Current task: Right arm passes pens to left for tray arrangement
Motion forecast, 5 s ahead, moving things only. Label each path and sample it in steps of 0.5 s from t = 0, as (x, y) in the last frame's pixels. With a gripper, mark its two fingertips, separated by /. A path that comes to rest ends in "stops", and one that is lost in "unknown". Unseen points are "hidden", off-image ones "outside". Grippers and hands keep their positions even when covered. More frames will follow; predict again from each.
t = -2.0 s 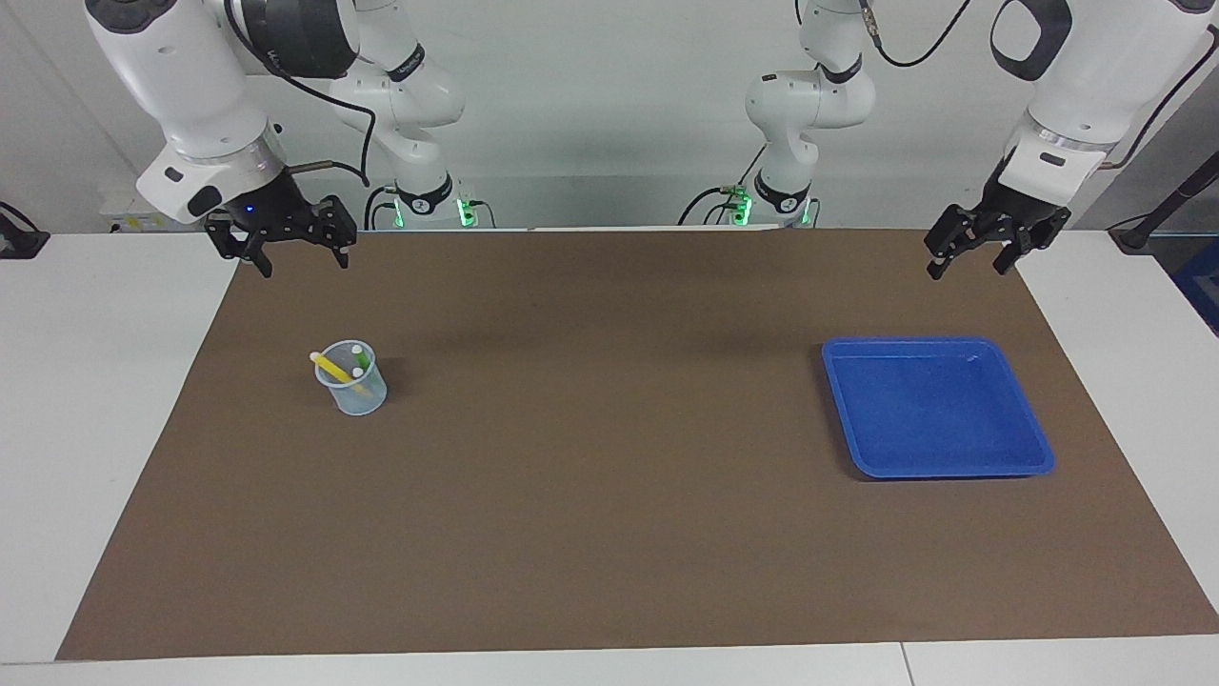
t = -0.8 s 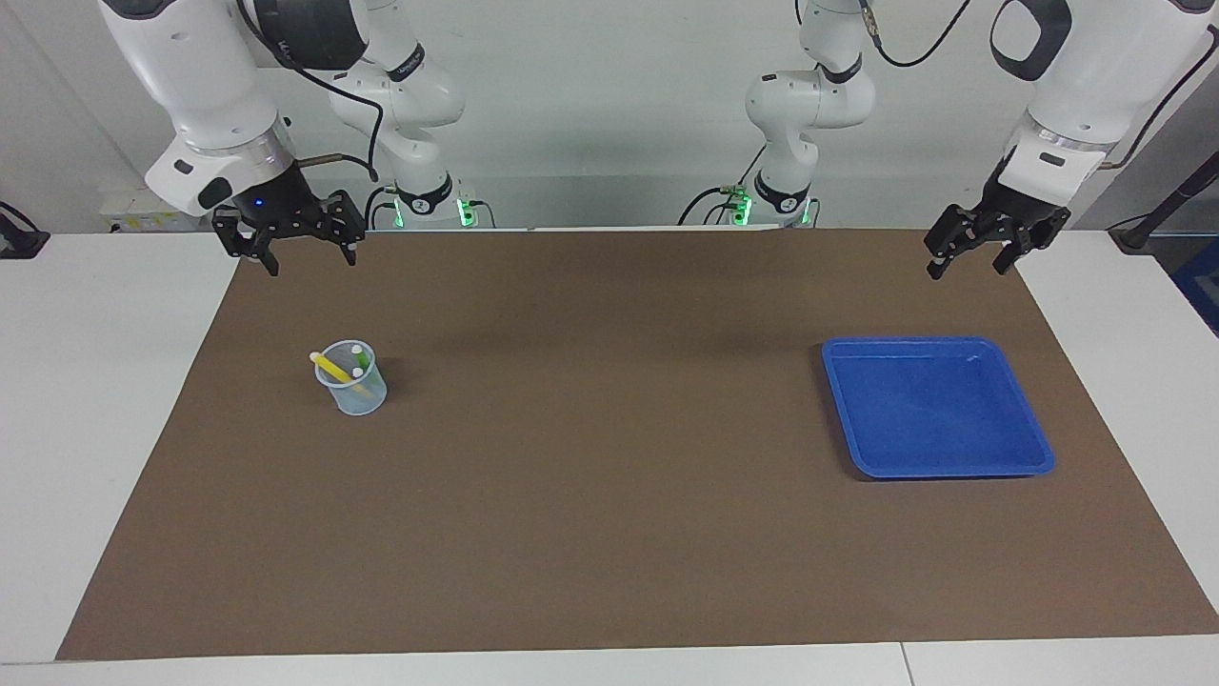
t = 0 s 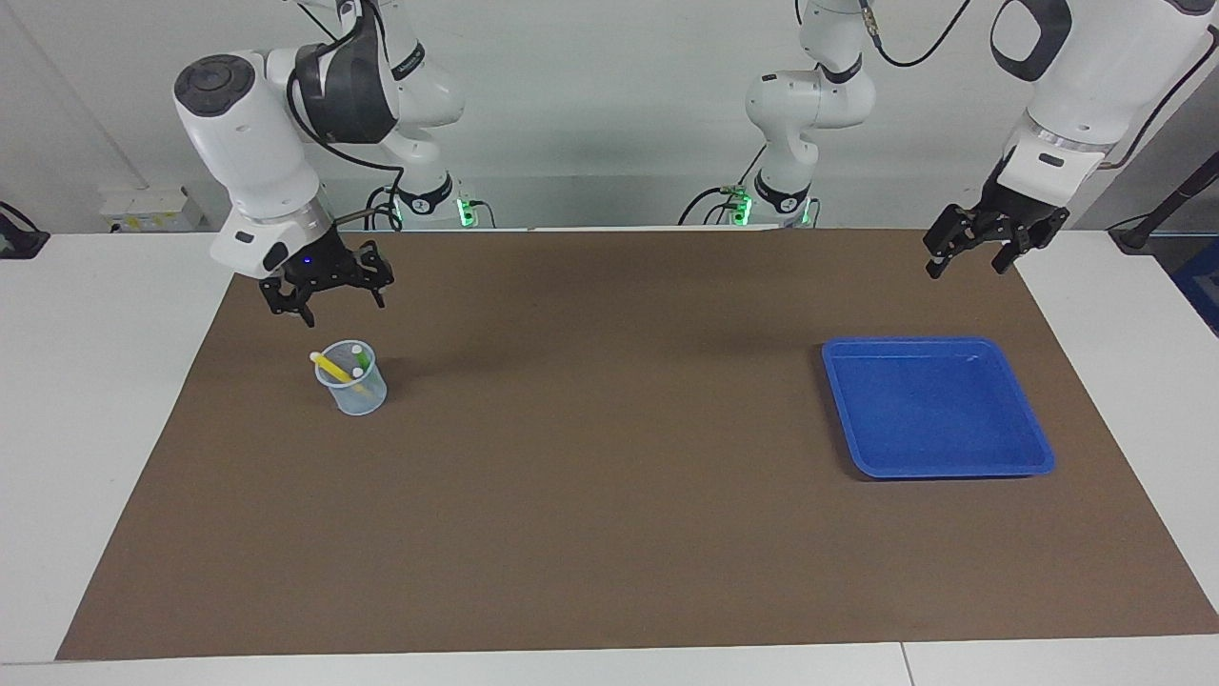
green pen: (364, 373) (364, 373) (364, 373) (364, 373) (364, 373) (364, 372) (363, 368) (361, 357) (392, 320) (465, 316) (564, 314)
robot's left gripper: (936, 273)/(997, 268) (932, 275)/(991, 268) (890, 287)/(941, 281) (847, 279)/(890, 276) (830, 279)/(867, 278) (814, 286)/(846, 284) (795, 300)/(826, 297) (790, 301)/(815, 297) (782, 305)/(796, 298) (785, 320)/(779, 307) (754, 330)/(736, 312)
robot's right gripper: (313, 320)/(378, 303) (333, 346)/(388, 331) (343, 361)/(391, 348) (340, 359)/(386, 347) (352, 358)/(377, 351) (356, 356)/(368, 353) (353, 356)/(364, 353) (338, 331)/(350, 328) (373, 303)/(386, 299) (478, 295)/(490, 291) (593, 289)/(604, 286)

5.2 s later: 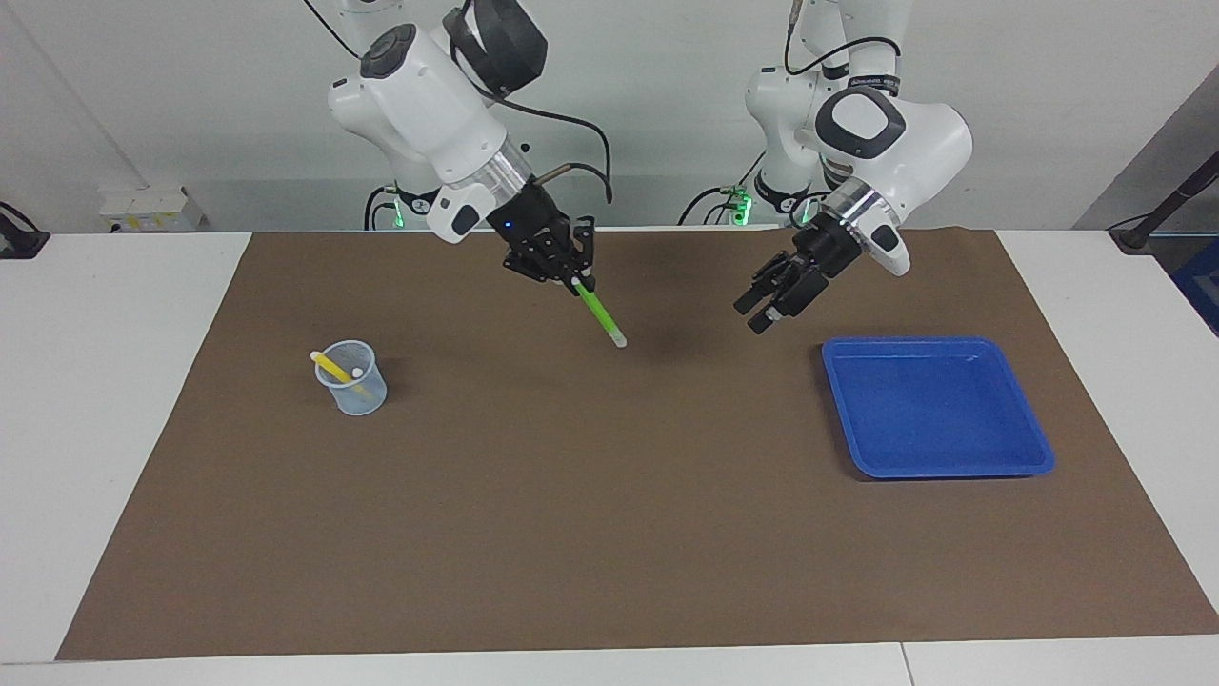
green pen: (600, 313) (675, 301) stops
robot's left gripper: (746, 331)/(725, 312) (710, 328)/(686, 309) (706, 329)/(682, 309) (693, 330)/(680, 317) (695, 322)/(682, 307) (697, 316)/(691, 309) (701, 318)/(689, 305) (702, 318)/(690, 304) (701, 319)/(688, 305) (690, 317)/(681, 307) (687, 315)/(684, 311)
robot's right gripper: (622, 286)/(633, 282) (669, 275)/(679, 272) stops

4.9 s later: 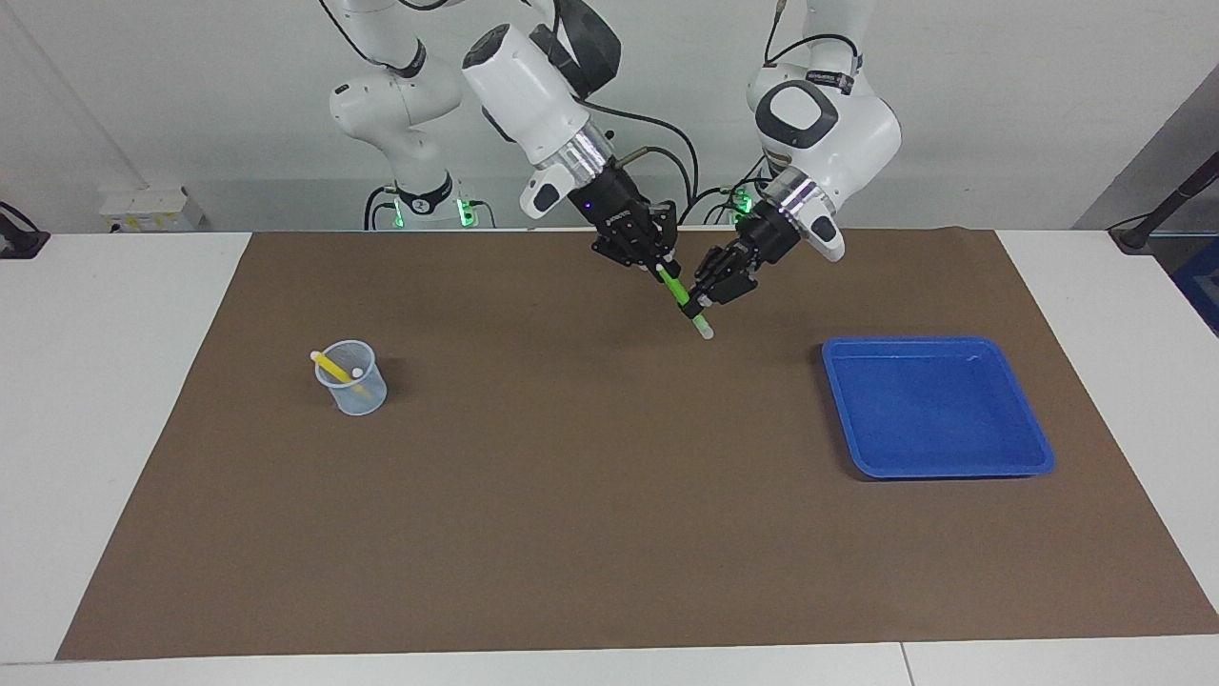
green pen: (684, 301) (682, 299) (704, 290) (758, 279) (807, 284) (846, 299) (864, 328) (871, 353) (874, 381) (880, 387) (878, 391)
robot's left gripper: (687, 316)/(684, 312) (684, 313)/(680, 310) (721, 297)/(723, 294) (748, 292)/(754, 291) (804, 294)/(812, 295) (844, 311)/(852, 311) (856, 337)/(865, 338) (860, 371)/(869, 371) (867, 392)/(875, 393) (875, 397)/(884, 398) (866, 398)/(892, 400)
robot's right gripper: (666, 279)/(677, 275) (642, 285)/(680, 272) (539, 305)/(591, 283) (451, 324)/(507, 299) (373, 360)/(425, 331) (364, 384)/(401, 362) (351, 384)/(387, 365) (350, 380)/(378, 366) (350, 377)/(372, 365) (355, 374)/(365, 368) (348, 367)/(359, 361)

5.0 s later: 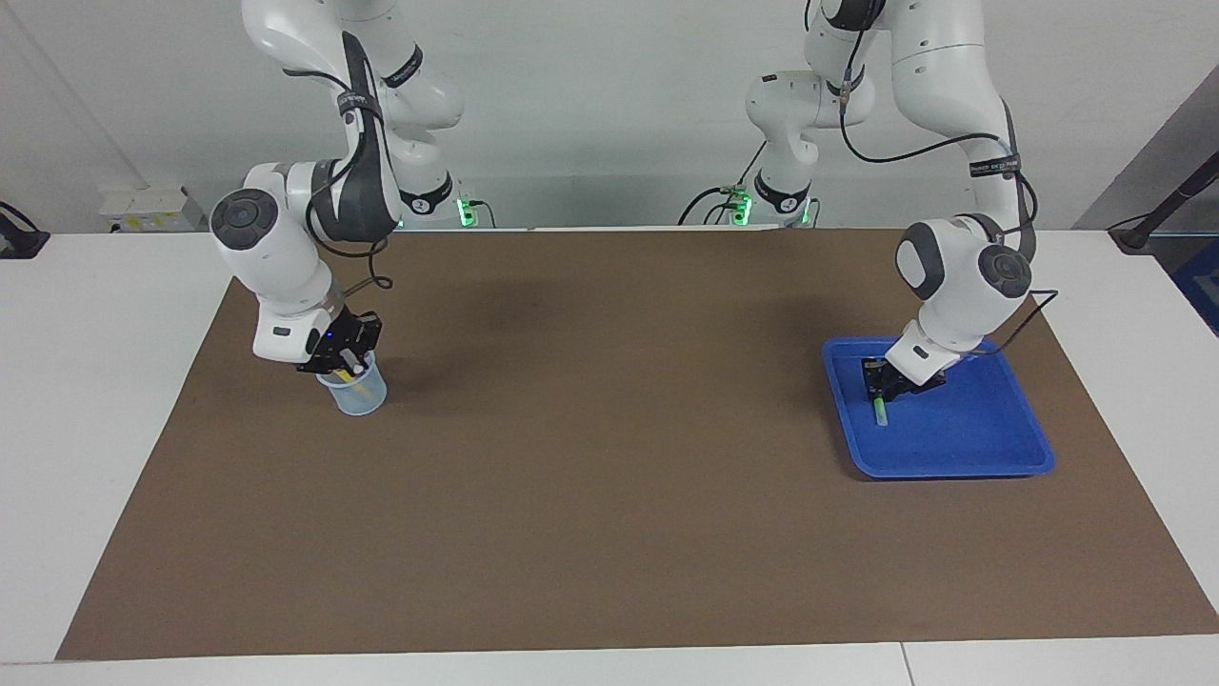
purple pen: (356, 377) (339, 337) (365, 312) (451, 304) (567, 305) (640, 309) (692, 309) (712, 310) (718, 309) stops
robot's left gripper: (866, 398)/(892, 400) (862, 401)/(892, 402) (874, 396)/(904, 397) (874, 394)/(898, 387) (872, 385)/(876, 367) (855, 382)/(847, 355) (807, 356)/(796, 327) (777, 330)/(768, 301) (734, 334)/(725, 303) (723, 328)/(715, 302) (719, 320)/(717, 313)
robot's right gripper: (349, 368)/(360, 362) (333, 340)/(344, 334) (375, 309)/(386, 302) (464, 299)/(475, 293) (563, 302)/(574, 296) (622, 300)/(632, 296) (683, 295)/(691, 291) (691, 296)/(700, 292) stops

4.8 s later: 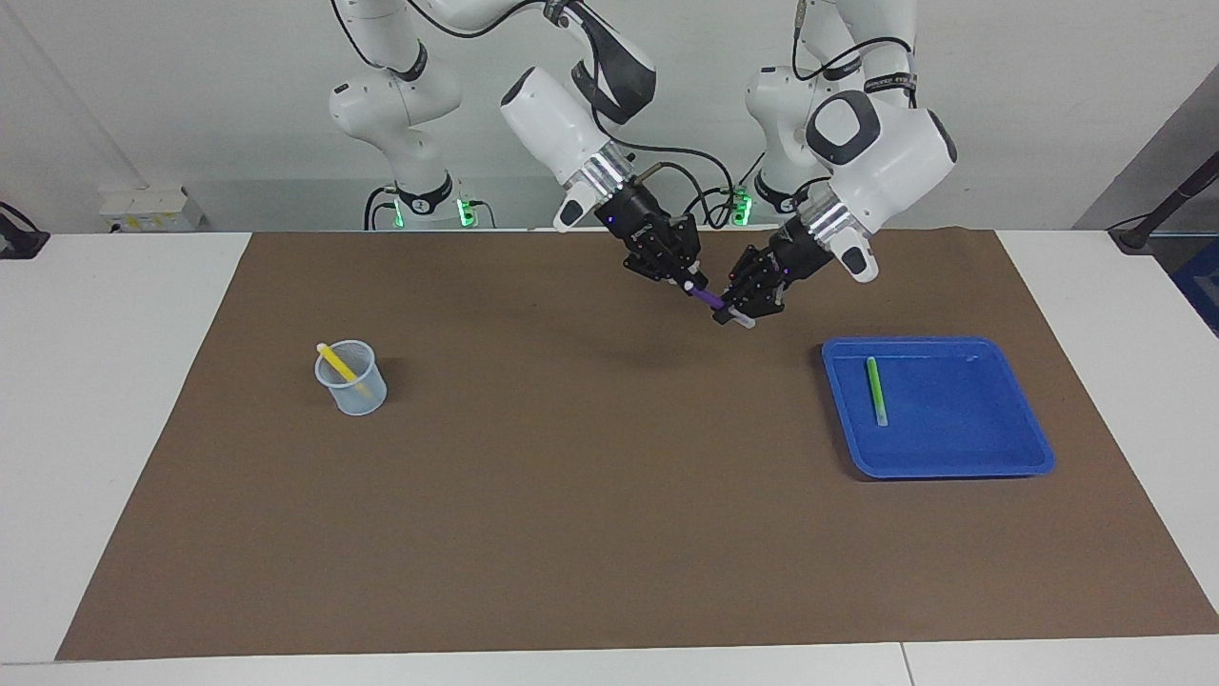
purple pen: (720, 305) (722, 303) (725, 296) (754, 285) (793, 279) (851, 289) (906, 317) (924, 343) (932, 369) (936, 387) (934, 395)
robot's left gripper: (718, 321)/(716, 313) (720, 319)/(718, 312) (719, 309)/(717, 302) (752, 301)/(752, 295) (794, 291)/(799, 288) (854, 301)/(861, 299) (901, 328)/(910, 328) (918, 357)/(927, 357) (925, 385)/(934, 385) (930, 402)/(938, 402) (928, 405)/(948, 404)
robot's right gripper: (696, 292)/(704, 288) (698, 290)/(707, 285) (683, 294)/(709, 280) (646, 306)/(689, 281) (559, 332)/(606, 300) (419, 348)/(468, 314) (331, 347)/(380, 312) (315, 349)/(352, 323) (311, 355)/(345, 332) (317, 352)/(339, 338) (322, 348)/(328, 343)

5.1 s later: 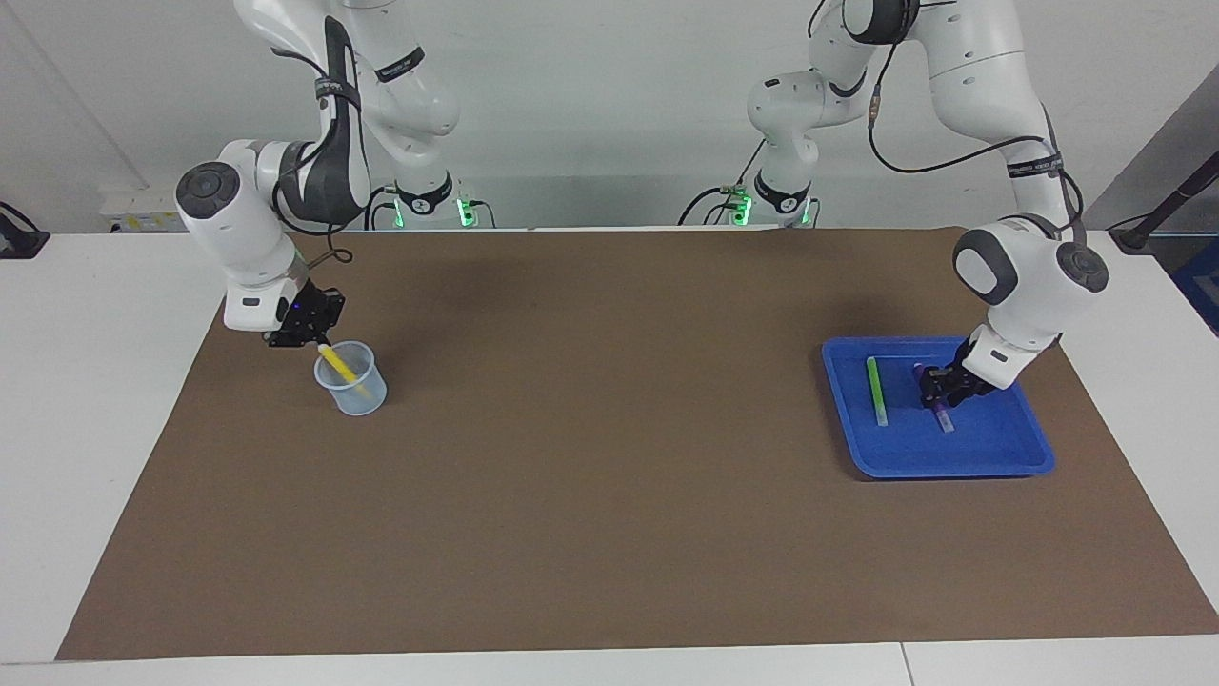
yellow pen: (345, 370) (344, 371) (343, 372) (343, 372) (343, 368) (341, 368) (343, 351) (348, 316) (445, 297) (551, 298) (617, 303)
robot's left gripper: (927, 405)/(951, 404) (927, 406)/(952, 404) (938, 395)/(969, 394) (942, 382)/(971, 379) (928, 362)/(956, 355) (914, 340)/(941, 329) (897, 339)/(917, 325) (890, 338)/(911, 323) (875, 329)/(887, 311) (826, 319)/(834, 298) (766, 326)/(771, 300)
robot's right gripper: (325, 346)/(325, 345) (311, 352)/(338, 335) (303, 353)/(334, 334) (308, 358)/(335, 343) (318, 357)/(336, 348) (323, 355)/(333, 350) (329, 341)/(339, 335) (322, 299)/(333, 292) (417, 278)/(428, 271) (531, 274)/(541, 268) (620, 268)/(630, 263)

